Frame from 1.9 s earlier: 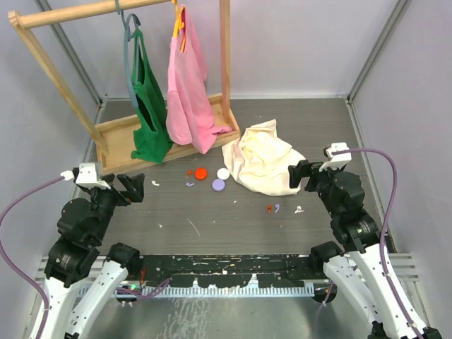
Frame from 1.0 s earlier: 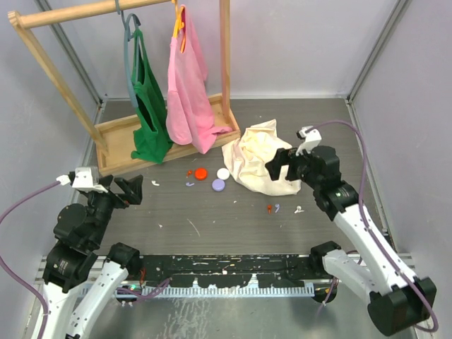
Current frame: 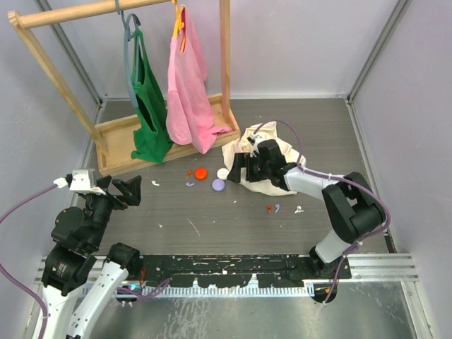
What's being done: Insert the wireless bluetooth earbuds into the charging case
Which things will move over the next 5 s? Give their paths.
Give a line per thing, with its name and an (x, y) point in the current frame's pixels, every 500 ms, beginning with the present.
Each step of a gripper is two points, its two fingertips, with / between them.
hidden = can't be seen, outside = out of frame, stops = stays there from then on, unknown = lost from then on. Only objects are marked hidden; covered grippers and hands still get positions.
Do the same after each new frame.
cream cloth: (262, 160) (270, 150) (290, 138) (302, 133) stops
robot's left gripper: (112, 175)/(140, 175) (112, 175)/(140, 175) (113, 175)/(141, 174) (114, 175)/(141, 174) (127, 177)/(153, 176) (151, 190)/(171, 184) (178, 206)/(198, 201) (192, 196)/(215, 196) (204, 183)/(226, 191) (211, 182)/(228, 190) (210, 182)/(224, 188)
robot's right gripper: (229, 177)/(247, 175) (252, 158)/(270, 162) (279, 141)/(297, 150) (290, 136)/(308, 146) (270, 146)/(290, 149) (252, 179)/(273, 176) (252, 187)/(273, 183) (255, 186)/(275, 182) (258, 184)/(278, 180) stops

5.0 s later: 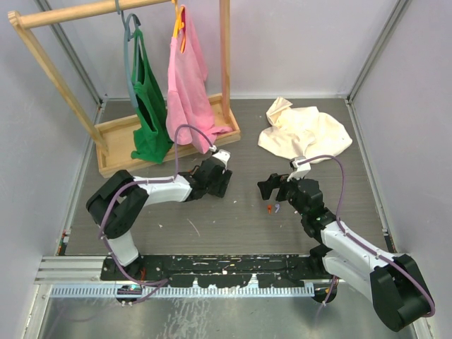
robot's left gripper: (210, 182)/(224, 188) (210, 186)/(221, 191) (212, 187)/(222, 192) (221, 188)/(229, 197) (225, 186)/(232, 197) (225, 186)/(232, 197) (219, 182)/(231, 199) (218, 184)/(226, 200) (225, 190)/(228, 204) (230, 194)/(231, 202) (231, 197)/(232, 202)
robot's right gripper: (259, 183)/(280, 179) (258, 184)/(278, 180) (250, 180)/(269, 175) (236, 179)/(251, 174) (226, 190)/(237, 186) (227, 189)/(231, 188) (229, 187)/(233, 184) (233, 188)/(236, 183) (229, 193)/(230, 187) (229, 196)/(230, 190) (229, 198)/(230, 191)

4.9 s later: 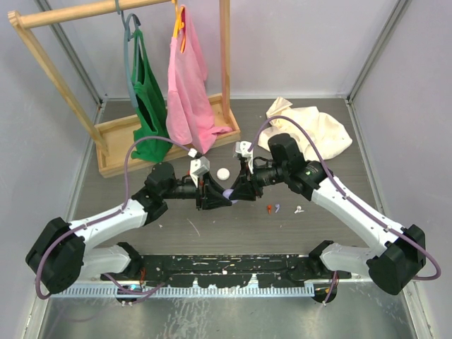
purple charging case: (230, 196) (225, 191) (222, 190) (220, 189) (222, 190) (223, 191) (223, 192) (223, 193) (222, 191) (218, 193) (214, 195)
robot's left gripper: (231, 197)/(232, 202) (227, 193)/(228, 198) (220, 192)/(222, 197) (221, 189)/(223, 194) (223, 191)/(224, 196) (223, 192)/(224, 197) (224, 195)/(225, 200) (225, 198)/(226, 202) (222, 193)/(223, 198) (217, 191)/(219, 196) (214, 197)/(215, 202)
robot's right gripper: (229, 198)/(230, 192) (229, 193)/(234, 172) (226, 191)/(233, 168) (224, 193)/(230, 172) (222, 193)/(229, 171) (225, 192)/(232, 170) (227, 190)/(236, 168) (228, 188)/(238, 166) (235, 177)/(253, 160) (244, 187)/(267, 181) (262, 195)/(285, 197)

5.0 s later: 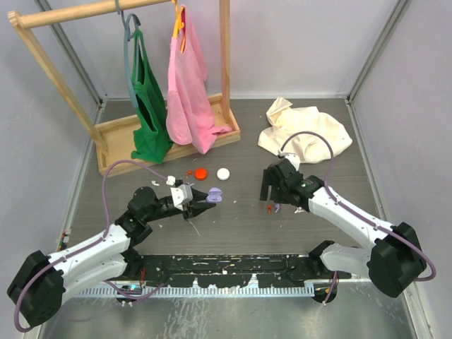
purple charging case: (214, 196) (215, 196) (215, 199) (215, 200) (215, 201) (214, 197) (212, 192) (211, 189) (210, 186) stops
purple earbud: (277, 208) (277, 208) (277, 208) (277, 208) (277, 208) hidden hidden (228, 174) (215, 179) (211, 180) (211, 180)
robot's left gripper: (214, 197)/(215, 203) (214, 199)/(216, 204) (215, 201)/(216, 206) (215, 203)/(216, 208) (215, 203)/(216, 209) (213, 197)/(215, 202) (210, 194)/(213, 199) (211, 191)/(214, 196) (211, 188)/(213, 193) stops
robot's right gripper: (264, 195)/(286, 198) (277, 204)/(287, 207) (275, 206)/(283, 208) (276, 206)/(282, 208) (276, 205)/(281, 206) (270, 191)/(275, 191) (247, 178)/(252, 176) (226, 176)/(230, 173) (213, 181)/(217, 177) (210, 181)/(213, 177) (208, 184)/(211, 180)

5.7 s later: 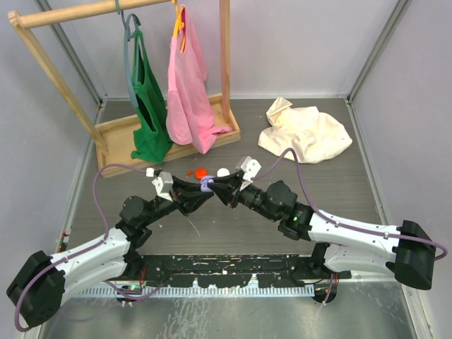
purple earbud: (210, 182) (211, 183) (211, 184) (211, 184) (210, 184) (212, 185) (213, 186) (212, 185) (215, 186) (216, 187) (219, 189)
robot's left gripper: (210, 186)/(212, 190) (209, 184)/(211, 188) (210, 185)/(212, 189) (210, 185)/(212, 190) (209, 185)/(211, 190) (210, 186)/(212, 191) (212, 188)/(215, 192) (211, 186)/(213, 190) (215, 185)/(216, 190) (216, 188)/(216, 193) (218, 190)/(219, 195)
robot's right gripper: (208, 185)/(211, 180) (209, 189)/(214, 182) (211, 192)/(223, 178) (213, 188)/(228, 173) (216, 186)/(231, 172) (218, 186)/(236, 171) (219, 193)/(238, 175) (227, 187)/(240, 169) (225, 197)/(230, 180) (222, 199)/(223, 184) (221, 199)/(221, 186)

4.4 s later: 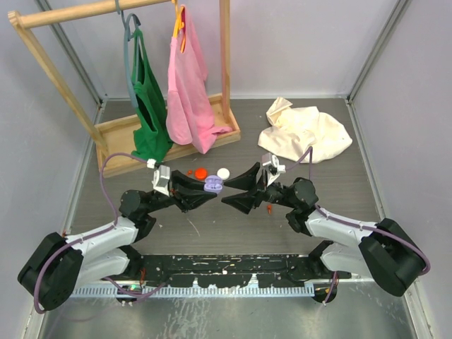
purple charging case: (213, 185) (216, 187) (217, 188) (217, 188) (217, 189) (218, 189) (218, 190) (218, 190) (220, 190) (222, 188) (224, 187)
purple earbud: (216, 186) (219, 189) (220, 189) (220, 189) (220, 190) (221, 191) (221, 191) (221, 191) (222, 191) (225, 190) (227, 189)
robot's left gripper: (215, 187)/(216, 192) (218, 190)/(219, 195) (219, 190)/(219, 196) (219, 191)/(220, 197) (218, 189)/(219, 198) (217, 190)/(217, 197) (216, 192)/(217, 198) (216, 191)/(216, 196) (217, 192)/(218, 197) (214, 191)/(215, 199) (198, 187)/(206, 201)
robot's right gripper: (222, 199)/(224, 183) (221, 199)/(221, 186) (220, 198)/(220, 189) (221, 196)/(221, 190) (222, 196)/(222, 190) (222, 197)/(222, 191) (222, 198)/(223, 191) (220, 202)/(220, 191) (218, 201)/(218, 193) (219, 201)/(219, 193) (224, 195)/(225, 188)

